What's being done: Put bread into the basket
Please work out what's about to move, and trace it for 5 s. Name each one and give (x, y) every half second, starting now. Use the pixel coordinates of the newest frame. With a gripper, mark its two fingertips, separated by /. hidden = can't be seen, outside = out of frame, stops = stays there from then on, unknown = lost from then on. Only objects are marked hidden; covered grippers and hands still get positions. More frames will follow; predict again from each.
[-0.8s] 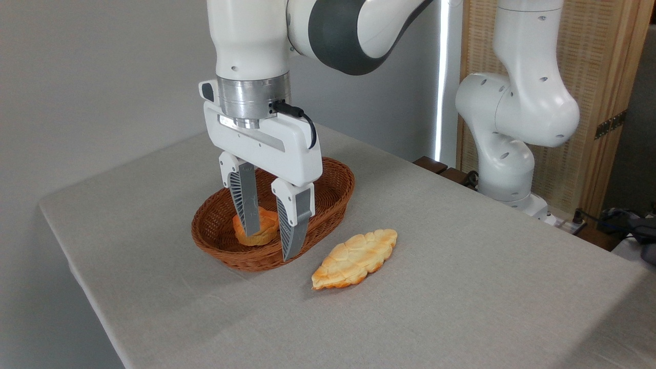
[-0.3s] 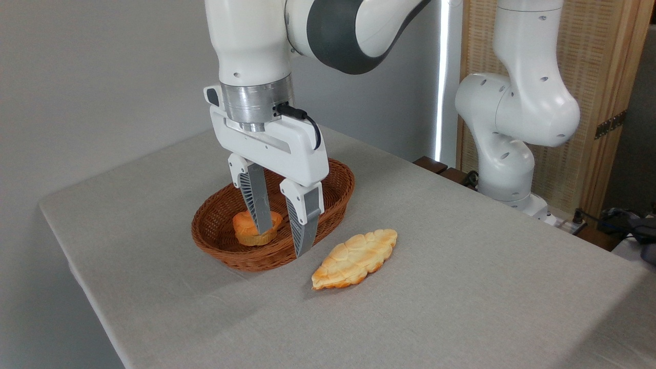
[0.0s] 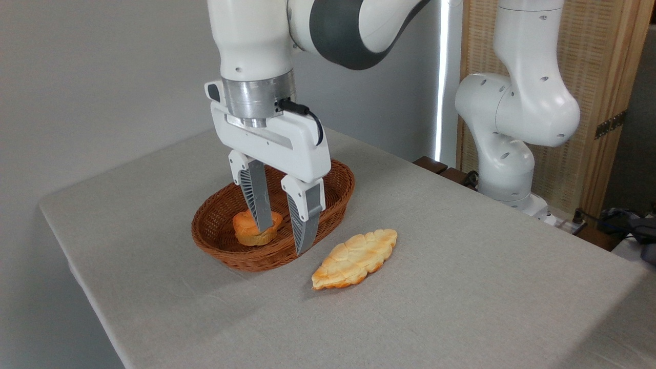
leaf-shaped golden bread: (355, 259) (355, 259) (355, 259) (355, 259) (355, 259) (356, 260) (356, 261) (356, 261) (350, 255) (339, 244) (308, 211)
white gripper with gray fingers: (263, 232)/(300, 254) (305, 235)/(341, 257) (308, 249)/(343, 274) (314, 260)/(347, 286) (320, 267)/(353, 293) (323, 269)/(352, 294) (326, 270)/(348, 290) (328, 271)/(346, 288) (322, 261)/(341, 279) (310, 247)/(330, 265) (278, 211)/(298, 229)

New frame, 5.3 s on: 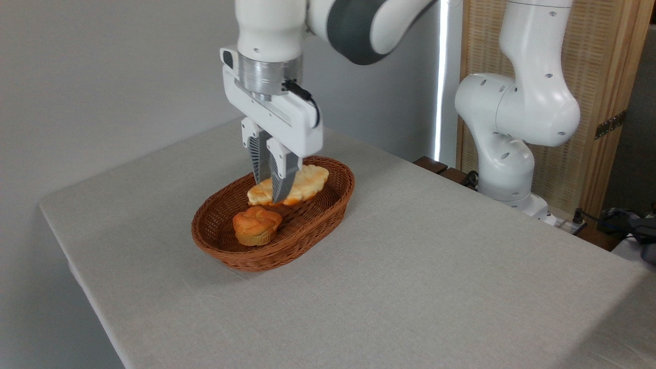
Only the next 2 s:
leaf-shaped golden bread: (289, 186) (278, 171) (279, 180) (280, 189) (281, 198)
white gripper with gray fingers: (259, 186)/(277, 203) (252, 172)/(268, 188) (251, 179)/(273, 196) (251, 186)/(278, 205) (250, 193)/(284, 214)

